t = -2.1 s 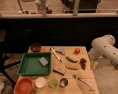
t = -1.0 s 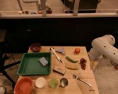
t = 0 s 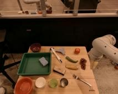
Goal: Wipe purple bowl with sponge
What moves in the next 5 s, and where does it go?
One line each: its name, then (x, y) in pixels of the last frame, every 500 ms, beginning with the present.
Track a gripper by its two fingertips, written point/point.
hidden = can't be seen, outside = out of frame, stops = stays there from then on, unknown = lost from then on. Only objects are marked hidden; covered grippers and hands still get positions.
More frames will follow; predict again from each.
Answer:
robot's right gripper: (91, 68)/(88, 55) (84, 64)/(83, 51) (75, 62)/(74, 49) (70, 60)/(70, 48) (70, 60)/(70, 48) (65, 61)/(65, 49) (54, 63)/(55, 51) (49, 64)/(51, 52) (44, 65)/(46, 53) (43, 65)/(45, 53) (43, 66)/(45, 54)

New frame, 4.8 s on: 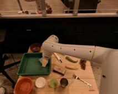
blue sponge: (44, 61) (44, 61) (44, 61) (44, 61) (44, 61) (44, 61) (44, 61) (44, 62) (44, 62) (39, 60) (36, 58)
robot's right gripper: (43, 65)/(46, 53) (43, 69)/(45, 57) (42, 68)/(44, 58) (43, 68)/(45, 58) (44, 68)/(46, 58) (42, 69)/(45, 59) (43, 68)/(46, 62) (45, 66)/(45, 64) (45, 65)/(45, 65) (42, 63)/(42, 62) (40, 59)/(40, 59)

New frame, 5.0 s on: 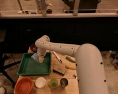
blue sponge: (36, 58) (36, 58) (38, 55) (39, 53) (38, 51) (38, 51) (37, 50) (37, 49) (37, 47) (36, 47) (36, 47)
robot's right gripper: (40, 59)/(40, 59) (40, 59)/(40, 59) (41, 57)/(41, 56) (43, 54)/(43, 53) (42, 52)/(42, 51) (42, 52)/(42, 51) (41, 51)/(41, 51) (41, 50)/(41, 50) (41, 47)/(41, 47) (41, 45)/(41, 45) (40, 45)/(39, 45)

